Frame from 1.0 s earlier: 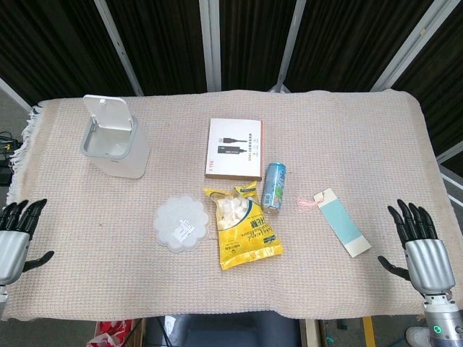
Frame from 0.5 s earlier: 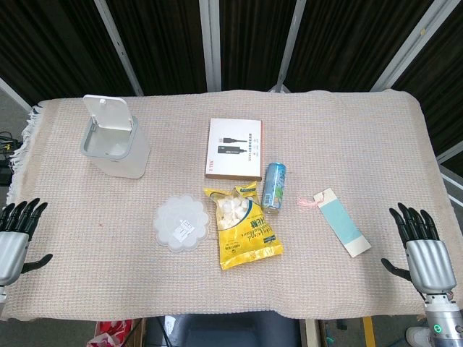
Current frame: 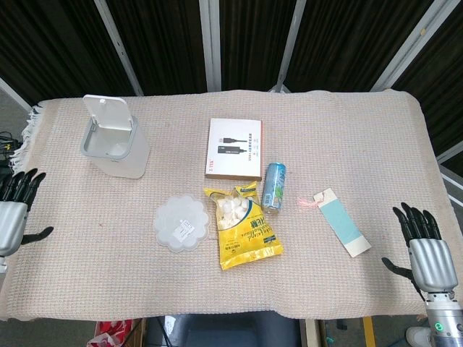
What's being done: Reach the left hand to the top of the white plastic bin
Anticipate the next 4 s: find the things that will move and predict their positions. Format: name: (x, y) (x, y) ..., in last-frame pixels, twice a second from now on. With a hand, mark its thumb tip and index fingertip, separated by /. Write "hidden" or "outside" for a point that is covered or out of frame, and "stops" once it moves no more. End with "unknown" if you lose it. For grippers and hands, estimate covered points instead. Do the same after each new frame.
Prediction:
white plastic bin lid: (109, 113) (109, 113) (108, 113) (108, 113) (108, 117) (108, 123) (109, 130) (109, 133) (109, 134)
left hand: (53, 228)/(45, 174) (69, 173)/(64, 120) (86, 125)/(86, 89) (103, 113)/(102, 89) (106, 119)/(111, 101) (98, 133)/(105, 118) (93, 150)/(102, 135) (96, 160)/(104, 142) (100, 162)/(107, 141)

